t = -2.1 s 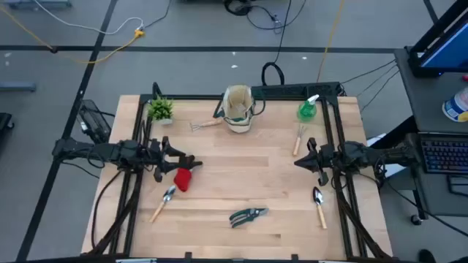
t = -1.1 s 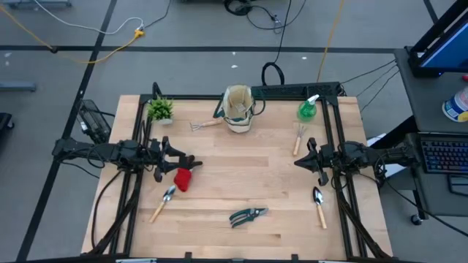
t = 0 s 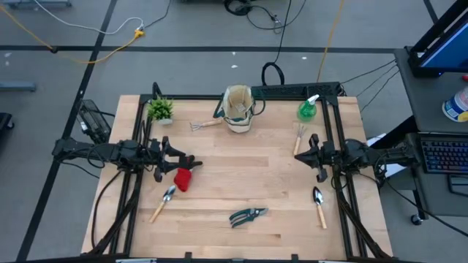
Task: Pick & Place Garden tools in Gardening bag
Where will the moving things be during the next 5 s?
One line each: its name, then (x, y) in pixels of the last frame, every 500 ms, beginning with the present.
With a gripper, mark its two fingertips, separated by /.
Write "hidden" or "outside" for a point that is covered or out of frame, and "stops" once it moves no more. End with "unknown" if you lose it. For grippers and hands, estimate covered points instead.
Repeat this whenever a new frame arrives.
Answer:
robot's left gripper: (186, 155)/(185, 165) (186, 155)/(185, 165) (185, 144)/(186, 154) (177, 131)/(176, 139) (181, 141)/(188, 147) (180, 153)/(188, 158) (177, 152)/(192, 159) (177, 162)/(189, 169) (172, 165)/(186, 171) (175, 168)/(191, 175) (174, 168)/(190, 176)
robot's right gripper: (295, 158)/(295, 158) (298, 141)/(298, 141) (304, 130)/(304, 130) stops

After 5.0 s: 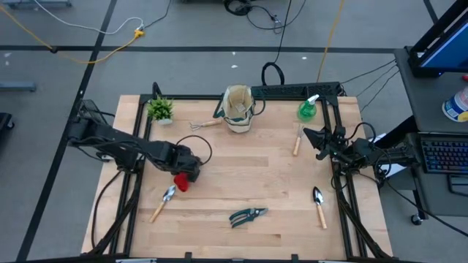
red and black glove: (186, 172) (186, 172) (186, 172) (193, 158) (200, 144) (206, 129) (217, 113) (228, 97) (236, 86) (239, 87) (241, 91)
robot's left gripper: (174, 168)/(190, 176) (180, 175)/(194, 184) (187, 174)/(191, 177) (206, 167)/(208, 169) (225, 152)/(225, 154) (219, 128)/(219, 130) (225, 113)/(228, 115) (237, 96)/(241, 98) (234, 89)/(238, 91) (240, 89)/(243, 90) (240, 93)/(243, 94)

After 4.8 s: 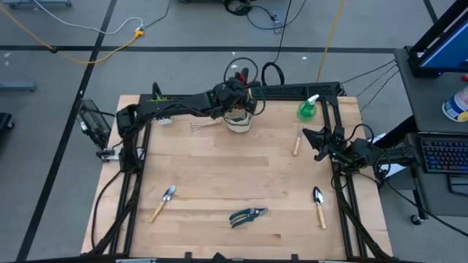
red and black glove: (242, 89) (240, 94) (238, 99) (238, 102) (238, 104) (237, 106) stops
robot's left gripper: (243, 91)/(246, 92) (239, 96)/(242, 97) (239, 99)/(242, 100) (237, 101)/(245, 104) (237, 100)/(245, 104) (236, 99)/(246, 104) (233, 96)/(249, 103) (230, 84)/(247, 91) (226, 88)/(243, 97) (224, 102)/(239, 114) (222, 110)/(236, 123)

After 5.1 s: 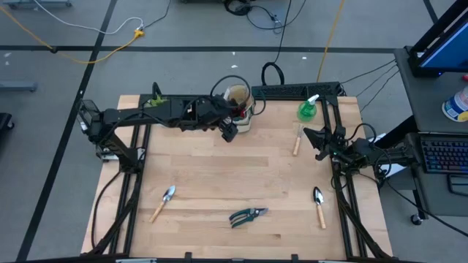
robot's left gripper: (223, 111)/(237, 124) (227, 126)/(240, 141) (233, 156)/(242, 174) (239, 179)/(245, 200) (239, 191)/(243, 211) (238, 197)/(243, 217) (239, 199)/(246, 219) (240, 197)/(245, 217) (238, 198)/(243, 217) (235, 198)/(240, 216) (240, 203)/(242, 210)

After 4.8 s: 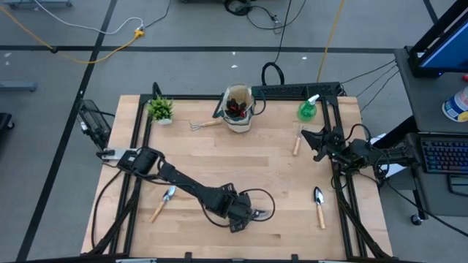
green pruning shears: (249, 216) (250, 212) (252, 207) (262, 199) (277, 199) (272, 209) (246, 211) (260, 198) (274, 167) (259, 142) (246, 120)
robot's left gripper: (238, 201)/(241, 214) (243, 204)/(243, 207) (242, 203)/(243, 205) (250, 192)/(251, 195) (273, 194)/(273, 197) (275, 210)/(272, 212) (254, 212)/(250, 215) (261, 207)/(257, 209) (277, 164)/(276, 168) (248, 140)/(250, 142) (231, 116)/(233, 119)

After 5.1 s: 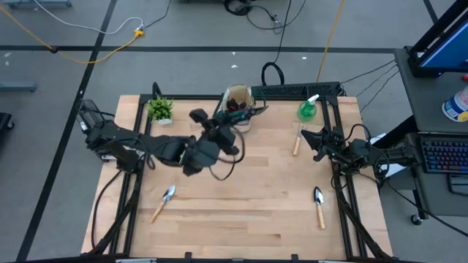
green pruning shears: (244, 115) (235, 93) (228, 76) (229, 80) (229, 85) (232, 90) (234, 94) (234, 96) (235, 99) (241, 100) (244, 103)
robot's left gripper: (229, 109)/(231, 112) (221, 77)/(221, 79) (214, 64)/(214, 67) (216, 66)/(215, 68) (224, 75)/(223, 76) (228, 81)/(226, 82) (232, 80)/(230, 81) (232, 82)/(230, 83) (235, 83)/(232, 85) (236, 74)/(233, 77) (228, 68)/(229, 72)

